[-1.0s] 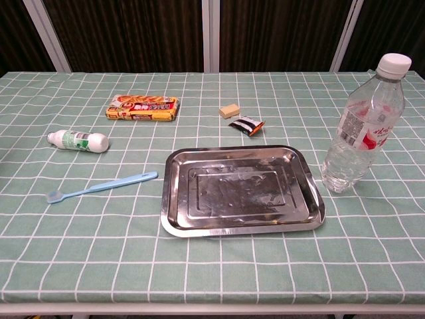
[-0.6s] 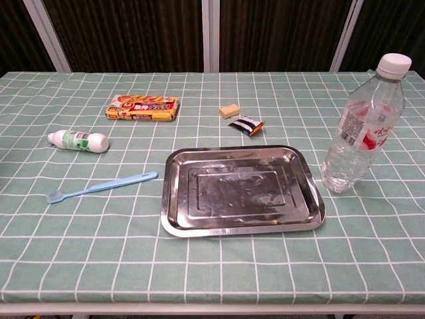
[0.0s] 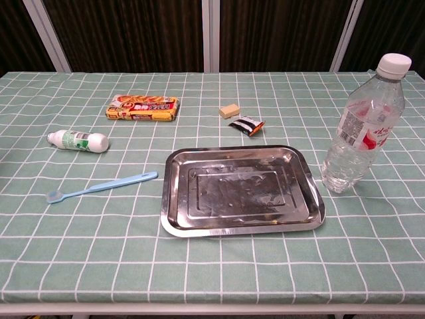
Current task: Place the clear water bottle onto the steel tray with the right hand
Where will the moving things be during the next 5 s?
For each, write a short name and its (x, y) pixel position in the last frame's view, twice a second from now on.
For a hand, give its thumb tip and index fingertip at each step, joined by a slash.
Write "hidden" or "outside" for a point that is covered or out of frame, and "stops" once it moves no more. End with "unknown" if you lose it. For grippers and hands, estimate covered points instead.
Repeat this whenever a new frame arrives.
clear water bottle: (364, 130) (364, 130) (362, 123) (350, 91) (363, 29) (372, 35) (360, 38) (371, 64) (405, 47) (399, 48) (318, 79)
right robot hand: outside (389, 166)/(371, 104) (345, 157)/(328, 101) (321, 119)/(319, 84) (328, 54)/(332, 27) (335, 60)/(338, 35) (325, 61)/(328, 36) (335, 89)/(339, 64) (367, 72)/(374, 47) (365, 72)/(370, 48) (284, 104)/(288, 78)

